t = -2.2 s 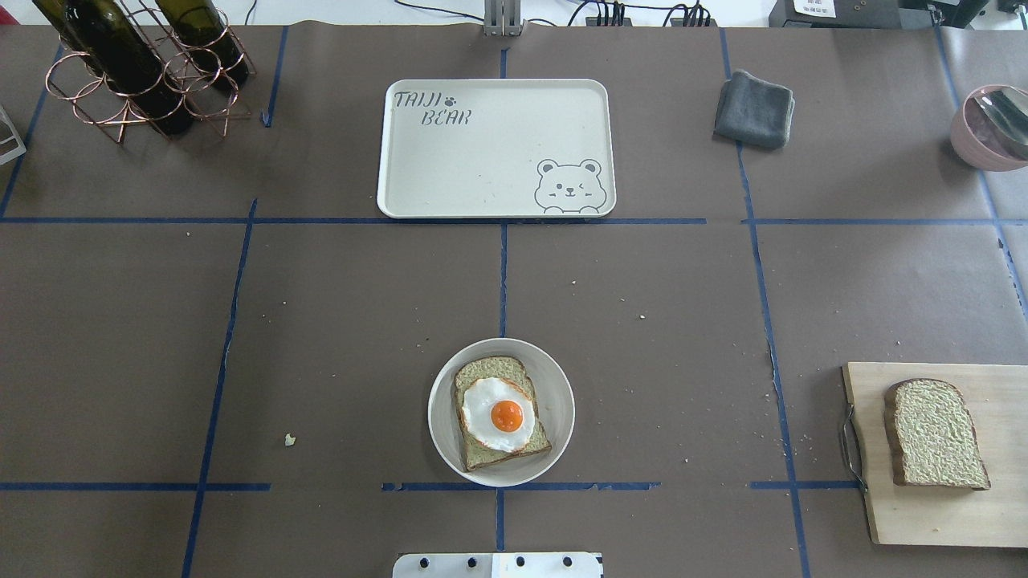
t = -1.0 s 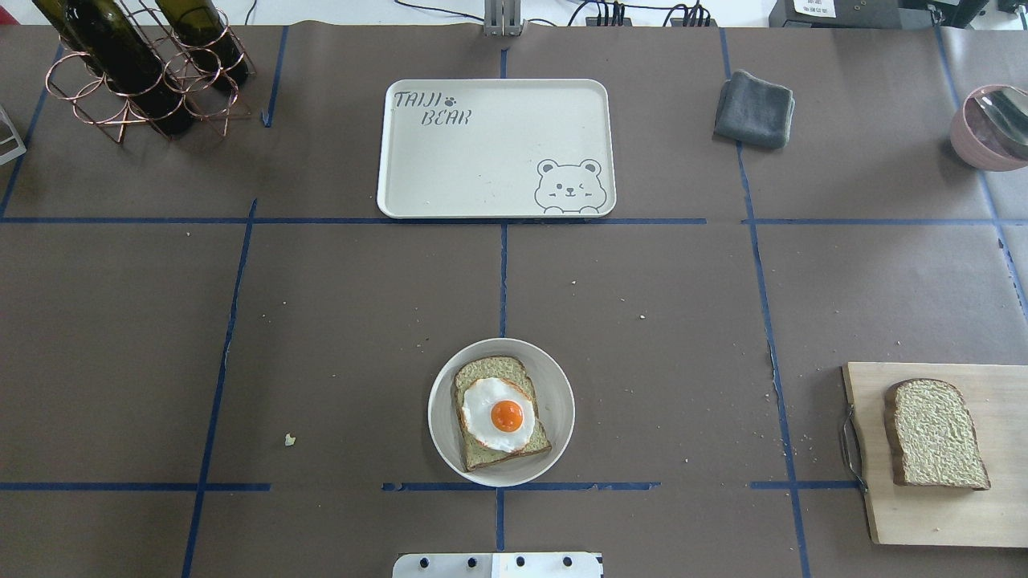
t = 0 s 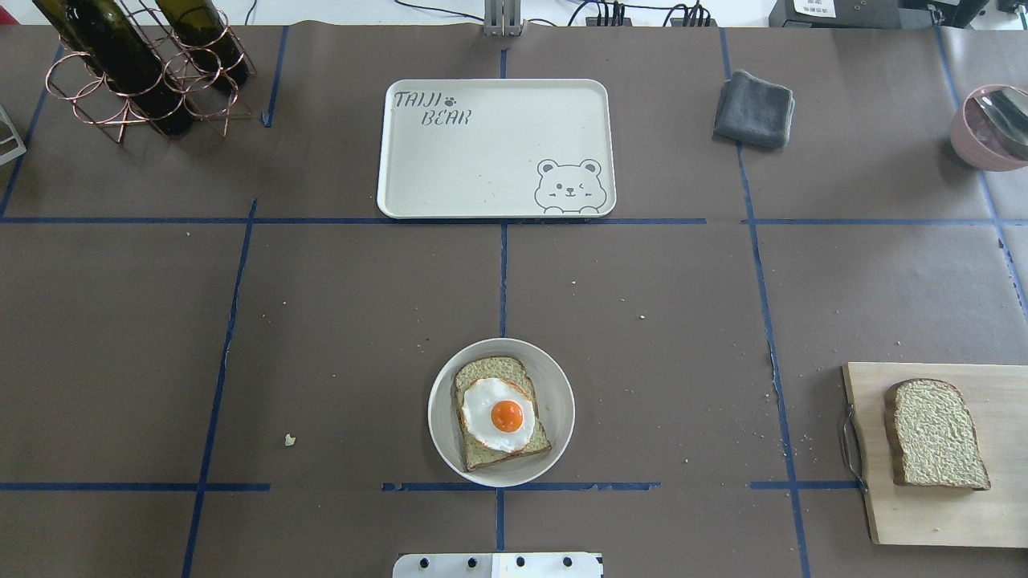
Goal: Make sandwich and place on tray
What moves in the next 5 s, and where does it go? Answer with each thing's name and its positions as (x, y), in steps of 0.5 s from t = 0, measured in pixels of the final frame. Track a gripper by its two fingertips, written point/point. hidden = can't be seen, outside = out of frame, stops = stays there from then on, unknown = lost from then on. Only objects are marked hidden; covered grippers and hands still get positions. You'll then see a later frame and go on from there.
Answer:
plain bread slice: (935, 435) (935, 435) (935, 435) (935, 435) (934, 435) (932, 436) (931, 437) (929, 437) (921, 437) (903, 439) (773, 387)
robot's right gripper: outside (970, 366)/(1019, 369) (947, 400)/(989, 401) (951, 415)/(984, 416) (951, 419)/(980, 420) (947, 419)/(973, 419) (947, 420)/(968, 420) (948, 423)/(962, 423) (951, 423)/(953, 423) (917, 418)/(919, 417) (806, 366)/(807, 366)

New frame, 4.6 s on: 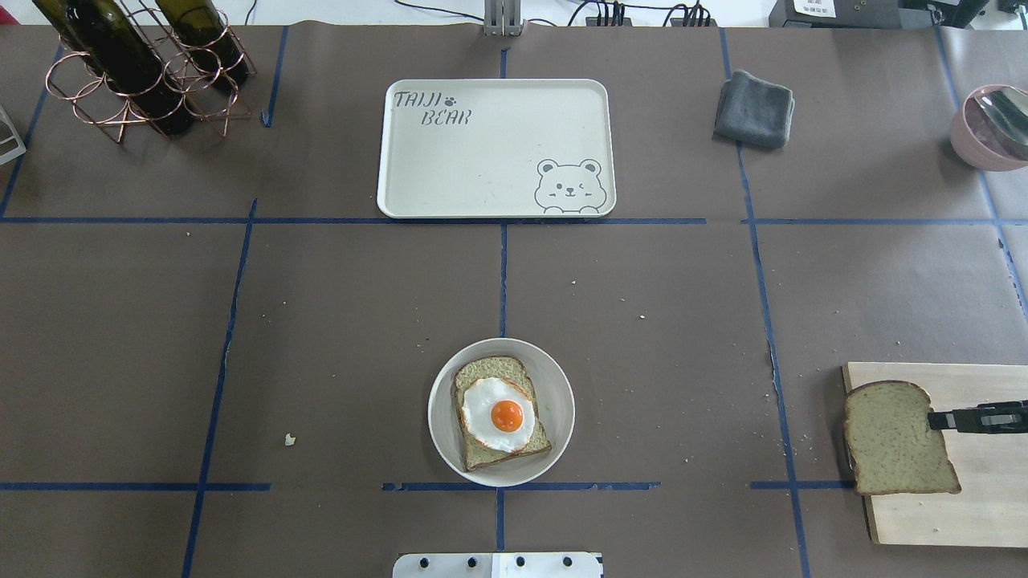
plain bread slice: (898, 440) (726, 377) (581, 367) (517, 396) (500, 405) stops
robot's left gripper: outside outside outside outside outside outside outside outside outside outside (179, 243)/(213, 270)
robot's right gripper: (894, 408)/(895, 407) (763, 353)/(764, 353) (607, 351)/(608, 351) (534, 386)/(536, 386) (531, 388)/(532, 388) (525, 370)/(547, 371) (549, 297)/(607, 305) (680, 217)/(742, 216) (901, 195)/(960, 178) outside outside

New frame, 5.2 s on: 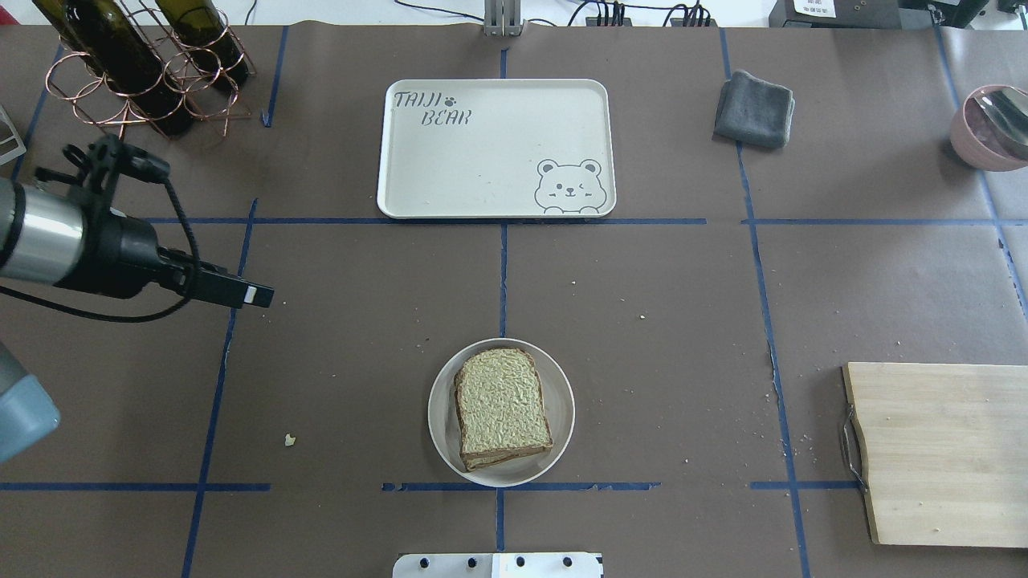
plain bread slice: (501, 405) (501, 405) (501, 405) (501, 405) (501, 405) (501, 405) (507, 402) (505, 320) (501, 222) (502, 153) (504, 111)
round white plate: (501, 411) (501, 411) (501, 411) (501, 411) (501, 411) (501, 411) (505, 411) (499, 335) (493, 240) (493, 170) (494, 125)
bread slice with egg topping: (500, 413) (500, 413) (500, 413) (500, 413) (500, 413) (500, 413) (504, 411) (498, 335) (492, 242) (493, 171) (494, 127)
fried egg: hidden hidden hidden hidden hidden hidden hidden hidden (493, 241) (494, 171) (496, 127)
robot's left gripper: (228, 278)/(270, 298) (333, 347)/(389, 348) (399, 396)/(430, 392) (415, 415)/(444, 411) (417, 419)/(443, 416) (431, 418)/(445, 416) (439, 416)/(443, 416) (432, 350)/(435, 349) (424, 222)/(428, 221) (434, 139)/(437, 139) (439, 129)/(442, 129)

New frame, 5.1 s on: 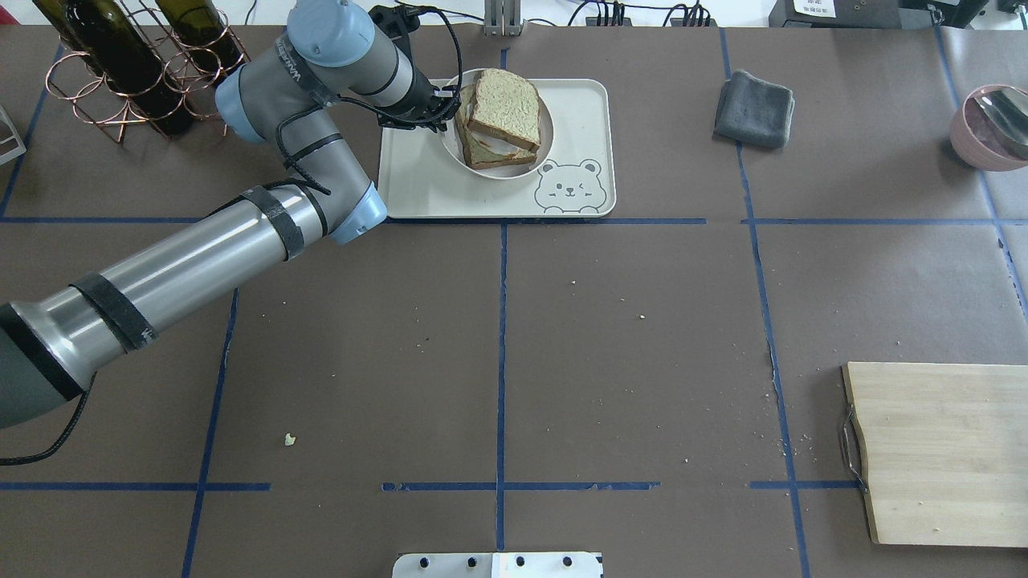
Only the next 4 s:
robot's left gripper: (439, 129)/(442, 128) (408, 111)/(449, 106) (319, 67)/(378, 72) (82, 36)/(150, 66) outside outside outside stops

